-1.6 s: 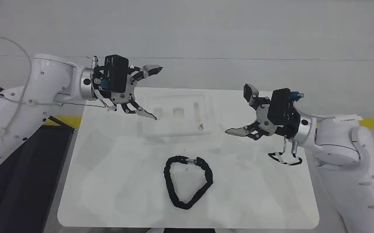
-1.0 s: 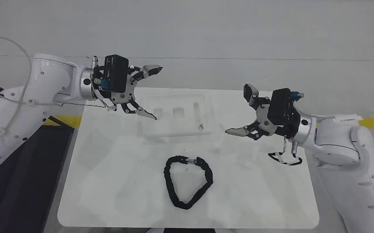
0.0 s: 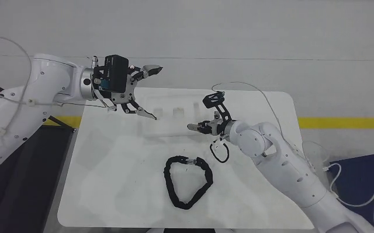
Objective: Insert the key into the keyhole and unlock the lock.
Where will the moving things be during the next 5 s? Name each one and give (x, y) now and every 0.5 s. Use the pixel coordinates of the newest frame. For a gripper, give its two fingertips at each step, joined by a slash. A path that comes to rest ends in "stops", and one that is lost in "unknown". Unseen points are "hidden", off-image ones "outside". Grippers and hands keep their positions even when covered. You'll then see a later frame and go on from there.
silver key: hidden hidden (201, 127) (201, 127) hidden hidden hidden hidden (220, 115) (235, 111) (237, 111)
robot's right gripper: (187, 127)/(213, 117) (182, 128)/(206, 120) (181, 132)/(206, 123) (182, 133)/(210, 125) (191, 129)/(206, 126) (198, 128)/(200, 127) (199, 124)/(200, 124) (200, 125)/(201, 125) (223, 117)/(223, 117) (241, 117)/(241, 116) (241, 117)/(241, 116)

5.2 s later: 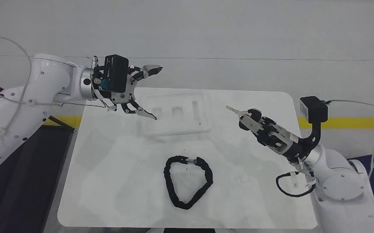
silver key: (237, 111) (237, 111) (237, 111) (237, 111) (237, 111) (237, 111) (237, 111) (237, 111) (237, 111) (235, 112) (219, 134)
black chain lock: (188, 181) (188, 181) (188, 181) (188, 181) (188, 181) (188, 181) (188, 181) (188, 181) (188, 181) (190, 176) (189, 154)
robot's left gripper: (161, 66)/(155, 120) (174, 94)/(169, 140) (180, 126)/(173, 164) (185, 137)/(174, 173) (185, 137)/(174, 173) (191, 145)/(183, 180) (191, 147)/(184, 178) (192, 154)/(189, 172) (193, 161)/(193, 163) (200, 154)/(199, 156) (199, 146)/(198, 148)
robot's right gripper: (241, 117)/(241, 116) (241, 117)/(241, 116) (241, 117)/(241, 116) (241, 117)/(241, 116) (241, 117)/(241, 116) (241, 117)/(241, 116) (241, 117)/(241, 116) (241, 117)/(241, 116) (241, 117)/(241, 116) (241, 117)/(241, 116) (223, 139)/(223, 138)

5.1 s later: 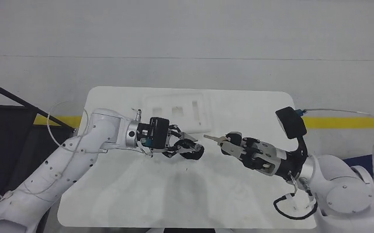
silver key: (215, 139) (209, 148) (206, 142) (204, 136) (203, 134) (202, 133) (202, 132) (203, 130) (202, 130) (201, 130) (201, 133)
black chain lock: (188, 149) (179, 149) (179, 140) (179, 132) (179, 131) (180, 135) (180, 135) (179, 134) (178, 133) (179, 134) (181, 137)
robot's left gripper: (197, 143)/(197, 146) (189, 130)/(188, 133) (188, 122)/(188, 125) (189, 122)/(189, 125) (189, 123)/(189, 126) (189, 123)/(189, 126) (189, 123)/(189, 126) (189, 122)/(189, 125) (189, 120)/(189, 122) (191, 122)/(191, 125) (192, 126)/(192, 129)
robot's right gripper: (220, 143)/(221, 143) (214, 152)/(214, 151) (211, 141)/(211, 140) (209, 137)/(209, 137) (206, 139)/(206, 139) (207, 137)/(207, 136) (208, 136)/(208, 135) (207, 134)/(207, 134) (204, 133)/(205, 132) (203, 132)/(204, 132) (199, 136)/(206, 127)

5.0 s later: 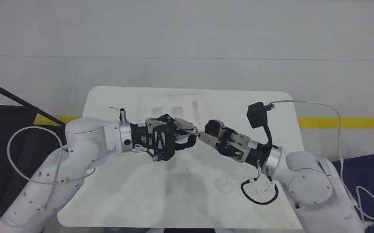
silver key: (201, 133) (202, 132) (206, 132) (205, 123) (204, 120) (203, 122) (203, 124) (203, 126) (205, 130) (208, 134) (209, 136)
black chain lock: (181, 137) (178, 139) (183, 144) (185, 143) (185, 138) (185, 138) (185, 139) (185, 140) (186, 143) (187, 146) (192, 150)
robot's left gripper: (192, 126)/(192, 129) (189, 127)/(189, 129) (194, 131)/(193, 133) (194, 127)/(194, 130) (195, 125)/(195, 128) (195, 126)/(195, 129) (195, 124)/(195, 127) (193, 130)/(193, 132) (197, 137)/(197, 139) stops
robot's right gripper: (199, 136)/(206, 127) (207, 163)/(217, 118) (210, 164)/(223, 112) (202, 161)/(215, 110) (197, 162)/(209, 113) (197, 165)/(207, 116) (196, 166)/(206, 118) (205, 158)/(219, 110) (206, 144)/(210, 124) (208, 137)/(211, 128) (208, 133)/(209, 132)

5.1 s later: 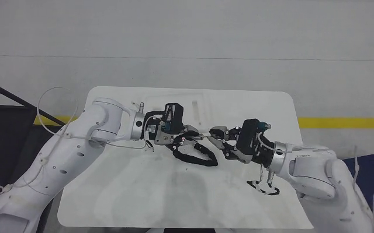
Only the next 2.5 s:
silver key: (209, 136) (207, 140) (210, 162) (210, 171) stops
black chain lock: (194, 151) (191, 153) (190, 158) (188, 161) stops
robot's left gripper: (198, 137)/(198, 139) (195, 139)/(194, 141) (200, 158)/(199, 160) (206, 135)/(199, 169) (189, 78)/(188, 121) (171, 41)/(175, 88)
robot's right gripper: (207, 136)/(208, 133) (228, 143)/(247, 108) (242, 139)/(263, 108) (241, 140)/(259, 110) (239, 128)/(254, 96) (243, 105)/(256, 67)

